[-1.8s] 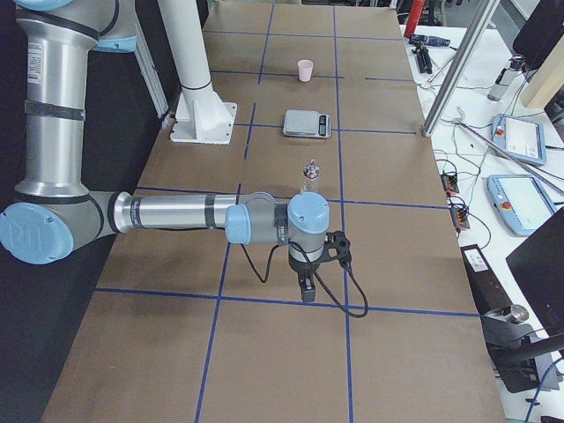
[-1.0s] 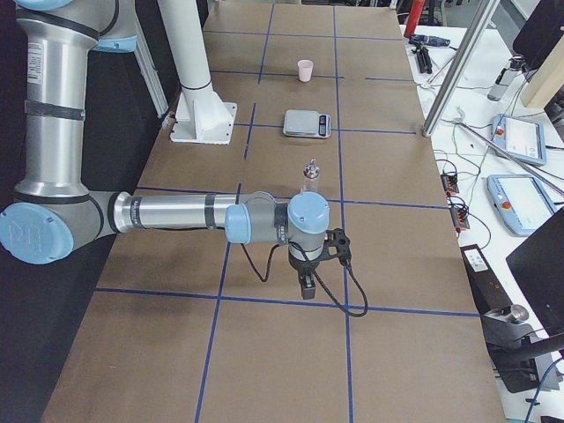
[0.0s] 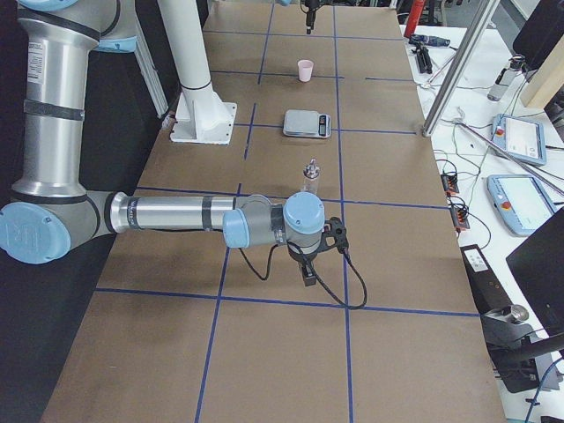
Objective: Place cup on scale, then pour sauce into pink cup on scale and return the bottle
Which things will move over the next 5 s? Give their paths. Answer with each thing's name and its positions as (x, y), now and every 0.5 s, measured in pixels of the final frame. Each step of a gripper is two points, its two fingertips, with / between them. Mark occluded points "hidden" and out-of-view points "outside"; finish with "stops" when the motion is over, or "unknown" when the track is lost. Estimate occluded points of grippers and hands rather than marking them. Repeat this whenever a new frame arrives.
pink cup: (305, 71) (305, 71) (305, 71) (304, 71) (304, 71) (304, 78) (304, 86) (302, 95) (301, 104) (300, 110) (302, 110)
robot's left gripper: (311, 33)/(308, 37) (312, 46)/(310, 51) (308, 55)/(306, 62) (305, 60)/(303, 67) (304, 65)/(302, 69) (303, 66)/(303, 66) (303, 82)/(303, 83) (307, 95)/(307, 95) (300, 104)/(300, 104) stops
robot's right gripper: (299, 249)/(307, 278) (298, 242)/(306, 271) (298, 241)/(305, 270) (298, 241)/(306, 270) (298, 240)/(306, 270) (299, 240)/(307, 269) (300, 235)/(309, 264) stops

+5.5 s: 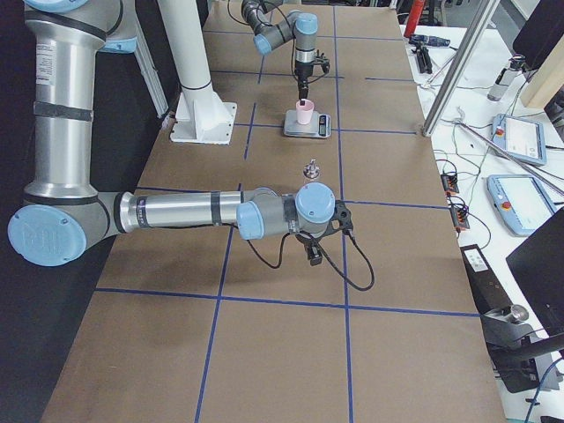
robot's left gripper: (301, 100)/(302, 106) (304, 74)/(305, 78) (305, 61)/(307, 64) (305, 59)/(306, 62) (306, 60)/(307, 63) (306, 60)/(307, 63) (306, 60)/(307, 63) stops
robot's right gripper: (302, 228)/(311, 256) (301, 200)/(309, 227) (288, 181)/(296, 206) (278, 172)/(285, 195) (280, 170)/(287, 192) (287, 170)/(293, 190) (288, 171)/(292, 189) (293, 174)/(295, 192) (300, 177)/(300, 195) (303, 181)/(303, 198) (305, 181)/(305, 198)

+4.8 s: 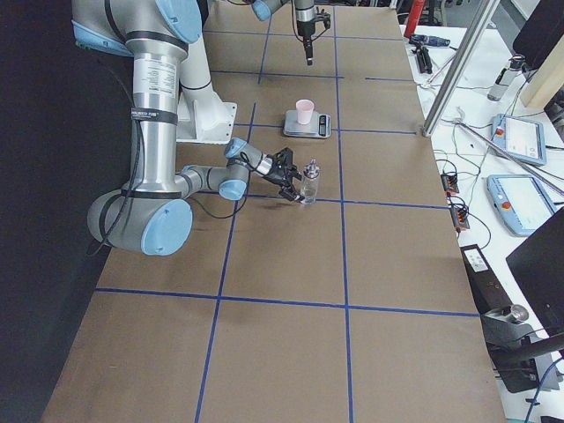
robot's left gripper: (308, 61)/(309, 67) (304, 63)/(304, 69) (301, 67)/(300, 74) (300, 74)/(299, 78) (300, 77)/(300, 77) (300, 75)/(300, 79) stops

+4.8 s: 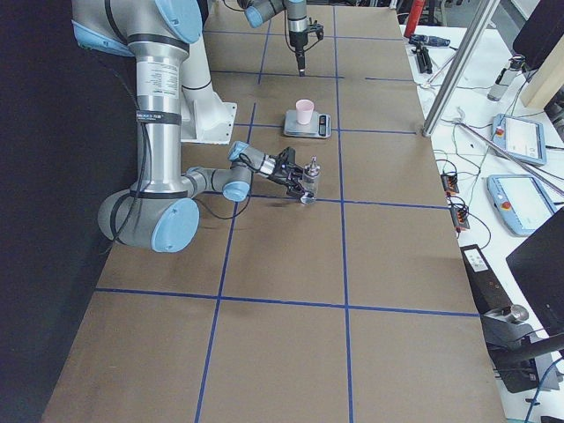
clear glass sauce bottle: (310, 182) (312, 174) (313, 167) (315, 160) (315, 143) (314, 137) (313, 132) (311, 128) (309, 125) (307, 122) (305, 119)
robot's left gripper: (300, 71)/(302, 78) (300, 71)/(302, 78) (300, 72)/(302, 78) (300, 74)/(301, 78) (301, 74)/(302, 78) (301, 73)/(302, 78) (301, 72)/(301, 77) (301, 65)/(301, 70) (306, 55)/(305, 60) stops
robot's right gripper: (313, 183)/(313, 197) (316, 179)/(316, 191) (316, 167)/(317, 178) (318, 163)/(320, 171) (318, 152)/(321, 155) (315, 146)/(318, 143) (314, 143)/(319, 137) (313, 138)/(318, 131) (310, 136)/(315, 126) (307, 131)/(313, 121) (306, 130)/(312, 119)

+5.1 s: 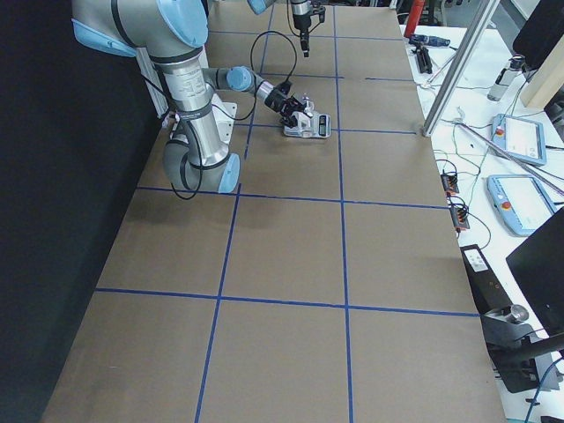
robot's right gripper: (306, 129)/(312, 118) (307, 128)/(313, 117) (309, 130)/(315, 118) (310, 129)/(317, 116) (312, 126)/(320, 113) stops

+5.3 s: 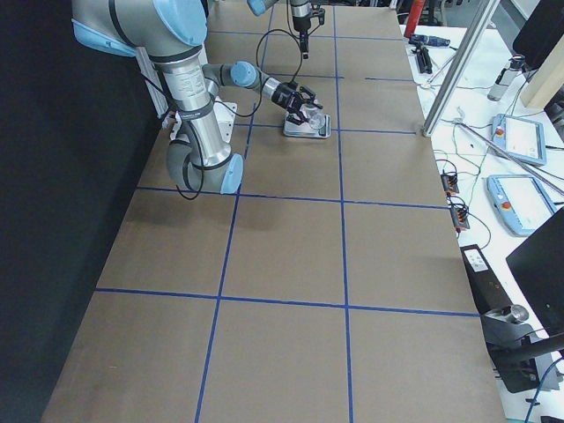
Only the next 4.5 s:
clear glass sauce bottle: (314, 115) (311, 118) (310, 120) (311, 134) (312, 150) (311, 164) (311, 177) stops
robot's right gripper: (315, 124)/(322, 110) (313, 128)/(319, 118) (311, 132)/(314, 130) (314, 143)/(314, 148) (316, 155)/(314, 166) (318, 170)/(315, 182) (318, 178)/(315, 190) stops

